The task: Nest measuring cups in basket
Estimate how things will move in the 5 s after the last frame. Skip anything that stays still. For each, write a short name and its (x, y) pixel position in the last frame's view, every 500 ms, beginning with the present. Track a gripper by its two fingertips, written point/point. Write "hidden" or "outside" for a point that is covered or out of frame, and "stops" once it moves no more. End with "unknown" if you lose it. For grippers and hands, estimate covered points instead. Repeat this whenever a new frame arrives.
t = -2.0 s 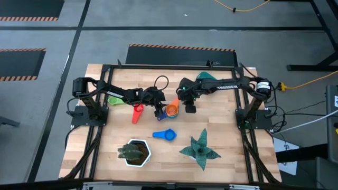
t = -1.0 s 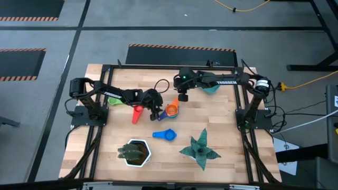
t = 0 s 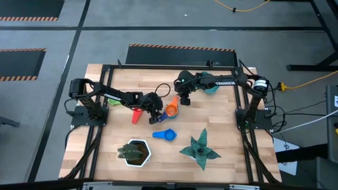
orange measuring cup: (172, 107) (172, 107) (173, 108) (173, 110) (172, 112) (172, 112) (174, 115) (174, 118) (174, 119) (173, 121) (172, 122)
purple measuring cup: (168, 112) (168, 112) (168, 113) (168, 114) (167, 116) (167, 116) (167, 117) (167, 120) (167, 122) (167, 123) (167, 125)
light teal measuring cup: (169, 113) (169, 113) (169, 114) (169, 115) (168, 117) (168, 117) (168, 118) (168, 122) (168, 123) stops
robot's left gripper: (162, 110)/(163, 114) (162, 110)/(163, 114) (162, 110)/(163, 114) (162, 110)/(163, 114) (162, 110)/(163, 114) (162, 110)/(163, 114) (162, 111)/(163, 115) (162, 115)/(162, 120) stops
robot's right gripper: (177, 95)/(177, 92) (177, 97)/(177, 94) (179, 99)/(179, 96) (182, 103)/(182, 100) (176, 99)/(176, 96) (176, 101)/(176, 98) (183, 107)/(183, 104) (184, 114)/(184, 111) (187, 121)/(186, 118) (182, 126)/(181, 123) (178, 123)/(177, 120)

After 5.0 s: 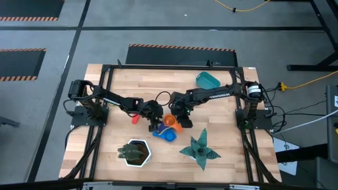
orange measuring cup: (172, 122) (173, 114) (173, 108) (173, 108) (172, 108) (172, 108) (172, 108) (171, 108) stops
purple measuring cup: (167, 125) (168, 117) (167, 112) (167, 112) (167, 112) (167, 112) (167, 112) (167, 111) (167, 111) (167, 110) hidden
light teal measuring cup: (167, 125) (168, 118) (168, 113) stops
robot's left gripper: (163, 118)/(163, 122) (163, 113)/(164, 118) (163, 107)/(164, 112) (163, 108)/(164, 112) (162, 112)/(163, 116) (162, 114)/(163, 118) (162, 114)/(163, 118) (163, 114)/(164, 118) (165, 113)/(166, 117) (165, 112)/(166, 117) (164, 118)/(165, 123)
robot's right gripper: (178, 123)/(177, 120) (177, 114)/(177, 111) (177, 107)/(177, 104) (180, 106)/(180, 103) (183, 108)/(183, 105) (178, 112)/(178, 109) (180, 106)/(180, 103) (180, 107)/(181, 104) (175, 113)/(176, 110) (174, 113)/(175, 110) (182, 109)/(182, 106)

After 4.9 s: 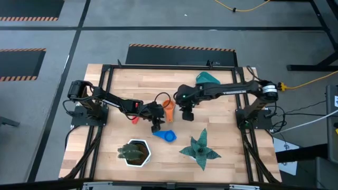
robot's left gripper: (164, 118)/(165, 122) (164, 117)/(165, 122) (162, 113)/(163, 118) (156, 122)/(155, 126) (160, 127)/(159, 131) (159, 133)/(158, 136) (160, 130)/(160, 133) (160, 132)/(159, 135) (159, 136)/(158, 140) stops
robot's right gripper: (180, 110)/(180, 107) (190, 100)/(190, 96) (191, 96)/(191, 92) stops

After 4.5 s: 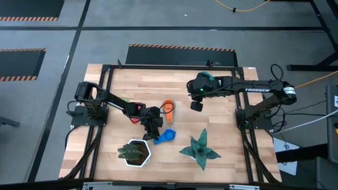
blue measuring cup: (166, 136) (167, 135) (168, 134) (170, 131) (172, 116) (168, 103) (168, 106) (168, 107) stops
robot's left gripper: (159, 137)/(158, 140) (159, 138)/(159, 139) (159, 138)/(159, 138) (162, 134)/(162, 134) (165, 120)/(165, 120) (161, 107)/(161, 107) (164, 112)/(164, 112) (165, 112)/(165, 112) (164, 111)/(165, 111) (160, 112)/(162, 113) (157, 116)/(159, 118)
robot's right gripper: (189, 95)/(190, 91) (189, 95)/(190, 91) (189, 95)/(190, 91) (192, 96)/(193, 93) (197, 93)/(198, 90) (197, 98)/(198, 95) (193, 101)/(194, 98) (192, 101)/(192, 97) (192, 101)/(192, 97) (192, 101)/(192, 97) (189, 106)/(189, 102)

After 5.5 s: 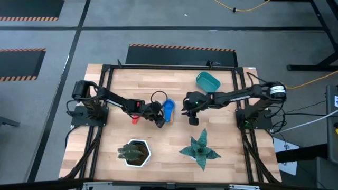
red measuring cup: (137, 112) (137, 112) (137, 112) (137, 112) (137, 112) (137, 112) (137, 112) (136, 112) (135, 111) (142, 110) (157, 108)
robot's left gripper: (163, 119)/(164, 120) (165, 117)/(167, 119) (166, 118)/(167, 119) (161, 119)/(163, 120) (155, 109)/(157, 110) (142, 104)/(144, 105) (141, 107)/(144, 109) (141, 108)/(143, 110) (141, 108)/(143, 110) (149, 109)/(149, 109) (164, 104)/(165, 104)
robot's right gripper: (182, 114)/(182, 111) (176, 117)/(176, 114) (174, 119)/(174, 116) (175, 119)/(175, 116) (175, 119)/(175, 116) (176, 119)/(175, 116) (176, 119)/(175, 116) (176, 119)/(175, 116) (176, 119)/(175, 116) (181, 109)/(180, 105) (182, 103)/(182, 100)

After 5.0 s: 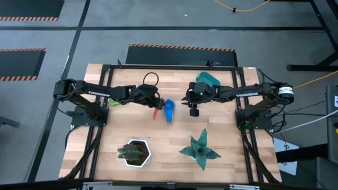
red measuring cup: (157, 108) (162, 107) (164, 108) (166, 109) (166, 109) (166, 108) (166, 108) (166, 108) (166, 108) (166, 109) (167, 111)
robot's left gripper: (164, 104)/(165, 104) (168, 100)/(168, 100) (170, 103)/(170, 103) (171, 102)/(171, 102) (170, 103)/(170, 103) (169, 102)/(171, 102) (170, 104)/(171, 104) stops
robot's right gripper: (182, 103)/(182, 100) (180, 105)/(180, 101) (179, 105)/(179, 101) (179, 104)/(179, 101) (179, 104)/(179, 101) (179, 104)/(179, 101) (179, 104)/(179, 101) (178, 106)/(178, 103) (174, 103)/(174, 100) (170, 99)/(170, 95) (168, 102)/(168, 99)

